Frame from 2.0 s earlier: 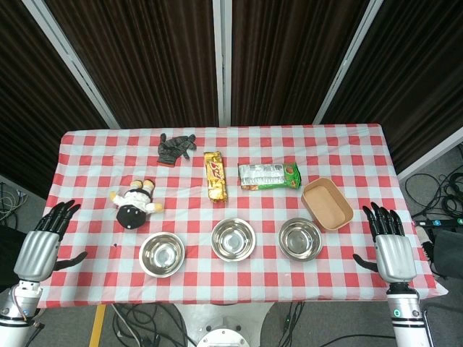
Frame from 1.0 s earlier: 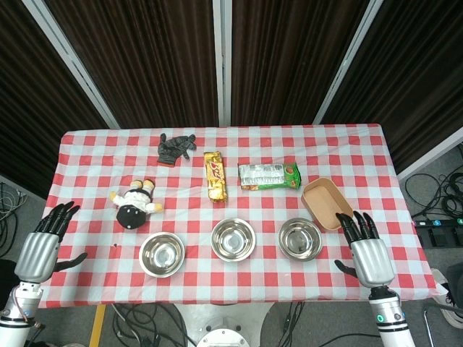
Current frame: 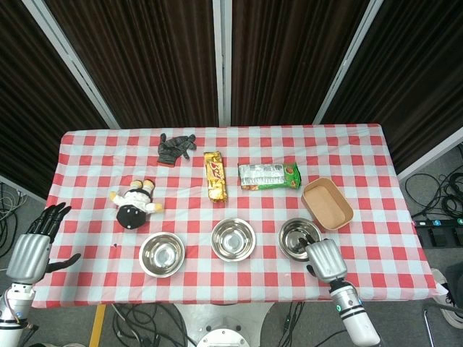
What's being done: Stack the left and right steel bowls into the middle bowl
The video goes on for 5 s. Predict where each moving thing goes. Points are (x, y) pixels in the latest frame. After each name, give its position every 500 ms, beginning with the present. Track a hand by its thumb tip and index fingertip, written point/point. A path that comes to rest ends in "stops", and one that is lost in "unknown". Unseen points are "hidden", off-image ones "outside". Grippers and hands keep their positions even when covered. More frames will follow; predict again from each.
steel bowl: (300, 239) (300, 239) (299, 234) (301, 231) (283, 219) (245, 226) (233, 234) (230, 240) stops
left hand: (80, 255)/(70, 207) (79, 254)/(69, 207) (80, 255)/(71, 207) (80, 255)/(70, 207) (77, 254)/(66, 206) (72, 253)/(60, 205) (70, 253)/(57, 205) (72, 254)/(61, 206) (77, 258)/(69, 210) (91, 267)/(89, 223) (113, 280)/(120, 246)
right hand: (307, 267)/(300, 241) (302, 262)/(294, 240) (298, 256)/(291, 240) (299, 252)/(293, 237) (282, 242)/(275, 227) (244, 248)/(239, 236) (234, 253)/(227, 240) (257, 249)/(247, 227) (312, 246)/(304, 208) (350, 249)/(353, 201) (349, 248)/(352, 201)

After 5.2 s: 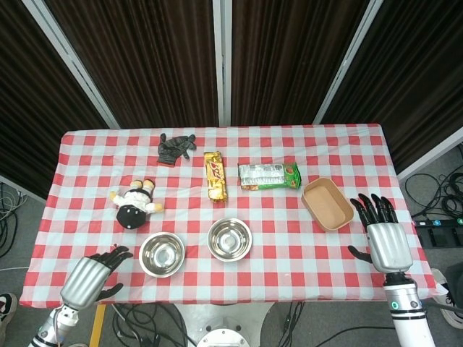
steel bowl: (162, 254) (162, 254) (162, 254) (162, 254) (162, 254) (162, 254) (162, 254) (166, 257) (167, 254) (166, 251) (187, 239)
left hand: (122, 285)/(132, 255) (143, 285)/(155, 264) (151, 280)/(165, 262) (146, 279)/(158, 260) (145, 277)/(158, 260) (146, 276)/(159, 263) (149, 276)/(161, 263) (154, 275)/(166, 261) (156, 273)/(168, 259) (157, 271)/(169, 257) (176, 258)/(189, 245)
right hand: (349, 247)/(352, 200) (345, 246)/(346, 199) (344, 246)/(344, 198) (342, 246)/(341, 198) (341, 246)/(340, 198) (341, 247)/(341, 199) (342, 247)/(341, 200) (344, 248)/(343, 201) (345, 248)/(345, 201) (347, 248)/(347, 201) (348, 240)/(353, 192)

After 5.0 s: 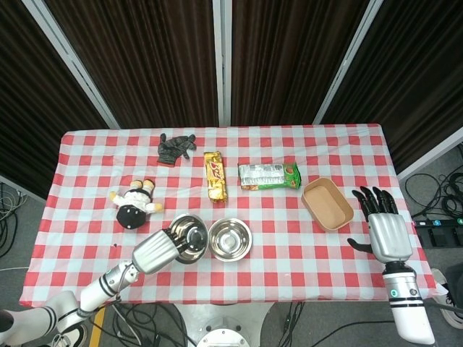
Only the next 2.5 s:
steel bowl: (187, 239) (216, 236) (227, 237) (231, 239) stops
left hand: (176, 258)/(189, 245) (205, 254)/(216, 242) (214, 254)/(225, 243) (204, 245)/(218, 232) (150, 227)/(162, 203) (80, 247)/(72, 205)
right hand: (348, 240)/(353, 192) (356, 233)/(367, 183) (359, 232)/(372, 182) (360, 232)/(373, 182) (355, 236)/(366, 186) (353, 246)/(360, 195)

